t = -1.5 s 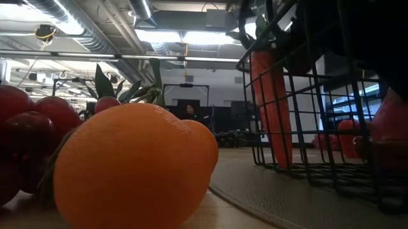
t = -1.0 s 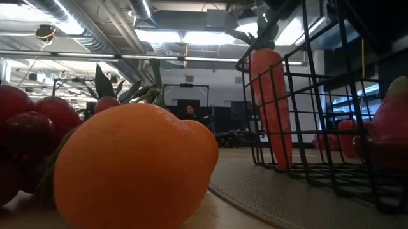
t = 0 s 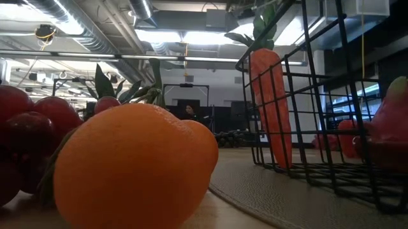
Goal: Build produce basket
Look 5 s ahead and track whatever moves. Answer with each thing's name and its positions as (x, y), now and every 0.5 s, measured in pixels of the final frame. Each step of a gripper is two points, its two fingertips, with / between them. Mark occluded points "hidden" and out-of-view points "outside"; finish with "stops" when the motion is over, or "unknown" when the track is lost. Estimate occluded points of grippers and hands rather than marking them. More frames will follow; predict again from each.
robot's left gripper: outside outside outside outside outside (206, 12)/(206, 12) stops
robot's right gripper: outside outside (328, 19)/(334, 25) (336, 59)/(346, 60) (345, 70)/(354, 70) (344, 70)/(351, 71) (331, 70)/(339, 72) (331, 70)/(340, 72) (333, 78)/(347, 79) (349, 112)/(360, 112) (352, 130)/(364, 129)

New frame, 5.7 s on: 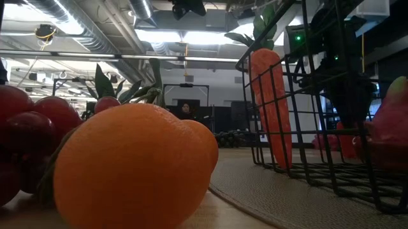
red bell pepper: (354, 139) (353, 139) (350, 126) (332, 71) (353, 59) (377, 49) (401, 40) (404, 53) hidden hidden hidden
robot's left gripper: (206, 11)/(206, 11) (206, 11)/(206, 11) (206, 11)/(206, 11) (206, 11)/(206, 11) (207, 9)/(207, 9) outside outside outside outside outside outside
robot's right gripper: (351, 129)/(360, 129) (350, 129)/(358, 129) (348, 118)/(354, 119) (329, 62)/(333, 68) outside/(328, 12) outside outside outside outside outside outside

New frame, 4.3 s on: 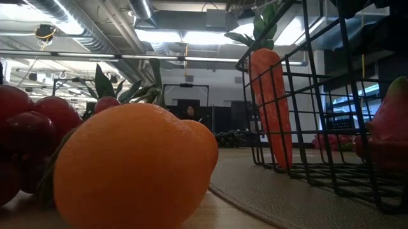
red bell pepper: hidden hidden hidden hidden hidden hidden hidden (399, 105) (401, 114) stops
dark red chili pepper: (385, 153) (385, 153) (385, 153) (385, 153) (385, 153) (385, 153) (379, 155) (369, 157) stops
robot's right gripper: outside outside outside outside outside outside outside outside outside outside outside/(364, 13)

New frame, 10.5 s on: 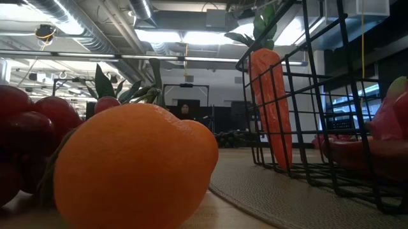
tangerine cluster with leaves: hidden hidden (54, 6) hidden (279, 1) (307, 19) (330, 34) (328, 57) (338, 139) stops
robot's left gripper: outside outside outside outside outside outside (313, 12)/(313, 12) (308, 20)/(309, 18) (304, 22)/(308, 13) outside outside

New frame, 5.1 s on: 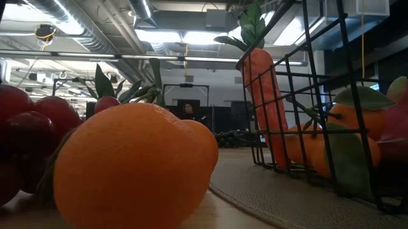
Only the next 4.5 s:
red grape bunch: (43, 140) (43, 140) (43, 140) (43, 140) (43, 140) (43, 140) (52, 132) (97, 87) (152, 28) hidden
robot's left gripper: outside (88, 20)/(84, 12) (108, 90)/(103, 87) (124, 105)/(121, 104) (126, 119)/(122, 118) (121, 120)/(118, 119) (108, 115)/(108, 115) outside outside outside

